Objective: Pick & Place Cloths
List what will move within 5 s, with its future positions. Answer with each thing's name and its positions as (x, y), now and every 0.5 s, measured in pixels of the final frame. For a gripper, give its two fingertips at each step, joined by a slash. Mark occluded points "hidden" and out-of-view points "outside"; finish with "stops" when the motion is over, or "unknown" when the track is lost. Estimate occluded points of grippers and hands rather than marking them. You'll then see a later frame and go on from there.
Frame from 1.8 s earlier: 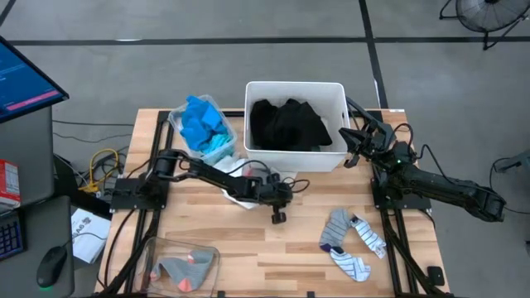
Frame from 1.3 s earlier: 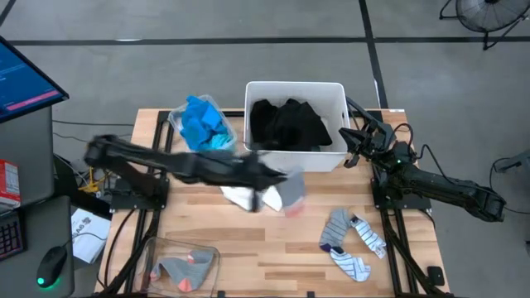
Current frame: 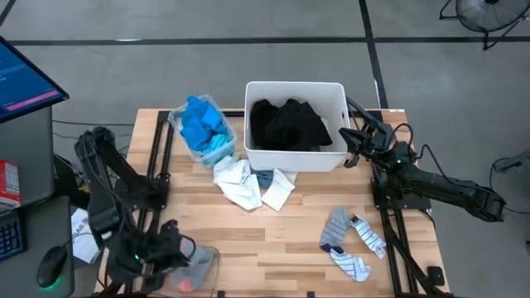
gray sock with pink toe: (167, 276) (177, 265) (182, 264) stops
crumpled white cloth: (238, 182) (238, 182) (238, 182) (238, 182) (238, 182) (238, 182) (238, 182) (238, 182) (251, 172) (218, 141) (192, 117)
slate blue sock: (260, 178) (260, 178) (260, 178) (260, 178) (260, 178) (260, 178) (260, 178) (260, 178) (259, 206) stops
robot's left gripper: (188, 264)/(188, 264) (188, 278)/(188, 278) (191, 275)/(191, 280) (204, 259)/(205, 273) (241, 180)/(249, 192) (252, 179)/(256, 191) (251, 191)/(253, 203) (251, 203)/(251, 203) (249, 157)/(249, 157) (182, 86)/(182, 86) (204, 109)/(204, 109)

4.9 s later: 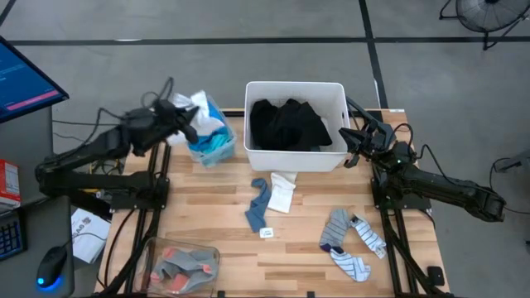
crumpled white cloth: (191, 117) (197, 117) (199, 122) (202, 129) stops
slate blue sock: (258, 204) (258, 204) (258, 204) (258, 204) (258, 204) (258, 204) (258, 204) (258, 203) (252, 208) (221, 231) (190, 255)
robot's left gripper: (197, 105)/(197, 105) (205, 101)/(205, 101) (195, 108)/(195, 108) (208, 130)/(210, 131) (208, 118)/(218, 125) (232, 151)/(234, 162) (255, 199)/(257, 214) (260, 203)/(264, 217) (260, 212)/(260, 212) (239, 233)/(239, 233) (187, 259)/(187, 259)

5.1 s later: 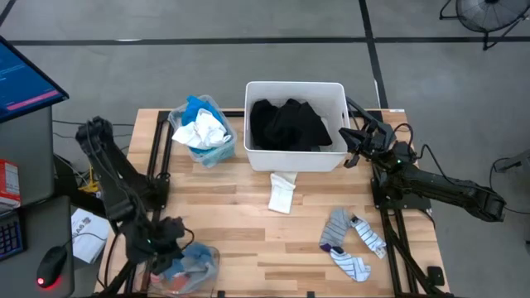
slate blue sock: (184, 260) (177, 260) (169, 267) stops
white sock: (282, 191) (282, 191) (282, 191) (282, 191) (282, 191) (282, 191) (267, 216) (248, 247) (216, 263) (183, 268) (180, 267)
robot's left gripper: (183, 257)/(183, 257) (166, 266)/(166, 268) (177, 260)/(179, 271) (233, 184)/(237, 197) (270, 187)/(275, 200) (280, 190)/(284, 203) (274, 200)/(276, 205) (271, 218)/(271, 218) (195, 244)/(195, 244) (165, 285)/(165, 285) (154, 295)/(154, 295)

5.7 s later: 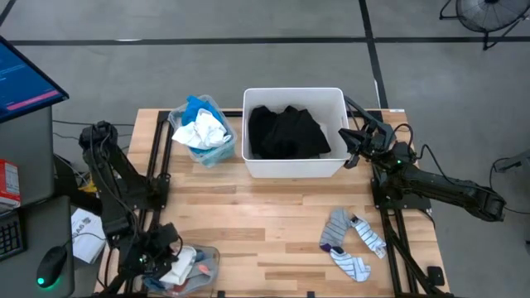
white striped sock: (369, 236) (369, 236) (369, 236) (369, 236) (369, 236) (369, 236) (369, 236) (369, 236) (369, 236) (363, 238) (294, 211)
robot's left gripper: (178, 258)/(178, 259) (179, 273)/(180, 284) (201, 268)/(198, 276) (227, 233)/(224, 237) (208, 171)/(208, 171) (170, 129)/(170, 129) (166, 134)/(166, 134) (162, 147)/(162, 147) (171, 153)/(168, 157) (176, 163)/(174, 166) (176, 178)/(176, 178)
robot's right gripper: (339, 129)/(340, 128) (339, 129)/(340, 128) (339, 129)/(340, 128) (339, 129)/(340, 128) (352, 120)/(351, 120) (383, 114)/(380, 113) (348, 173)/(350, 171) (362, 223)/(369, 218) (353, 236)/(365, 224) (364, 236)/(364, 236) (281, 213)/(281, 213)

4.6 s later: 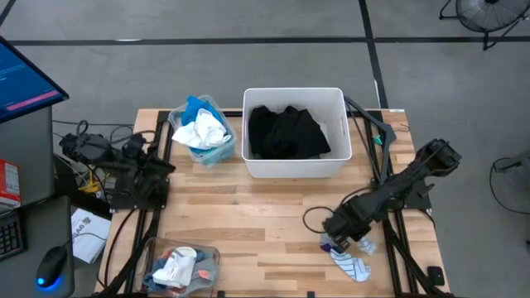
white striped sock: (361, 238) (277, 204) (225, 199) (213, 207) (217, 215) (221, 223) (224, 227) (321, 287) (323, 292) (308, 296) (308, 295)
robot's left gripper: (177, 168)/(176, 170) (176, 178)/(176, 178) (192, 183)/(188, 191) (213, 198)/(205, 215) (215, 203)/(203, 218) (230, 210)/(220, 226) (226, 211)/(226, 212) (178, 254)/(178, 254) (181, 255)/(181, 255) (188, 251)/(185, 255) (189, 250)/(184, 257)
robot's right gripper: (357, 238)/(357, 238) (266, 204)/(266, 204) (213, 198)/(213, 198) (209, 217)/(209, 217) (218, 223)/(218, 223) (219, 222)/(219, 222) (226, 239)/(227, 235) (277, 270)/(279, 260) (303, 263)/(306, 250) (318, 296)/(320, 277) (319, 296)/(320, 277)

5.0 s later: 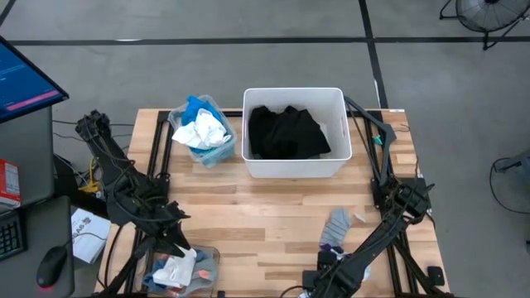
white striped sock: (308, 295) (306, 284) (287, 255) (274, 232) (263, 213) (259, 203) (260, 202) (231, 225) (184, 259) (175, 260) (167, 260)
robot's left gripper: (189, 250)/(184, 257) (193, 247)/(188, 253) (203, 234)/(199, 240) (213, 207)/(210, 219) (238, 203)/(236, 221) (251, 193)/(251, 210) (256, 191)/(256, 206) (245, 220)/(245, 220) (165, 270)/(165, 270) (163, 248)/(163, 248) (156, 260)/(155, 268)
robot's right gripper: (319, 296)/(320, 277) (317, 279)/(317, 276) (296, 254)/(296, 254) (282, 230)/(282, 230) (264, 209)/(264, 209) (259, 201)/(259, 201) (257, 198)/(257, 198) (261, 203)/(262, 200) (282, 228)/(281, 225) (282, 244)/(282, 241) (309, 249)/(313, 239)

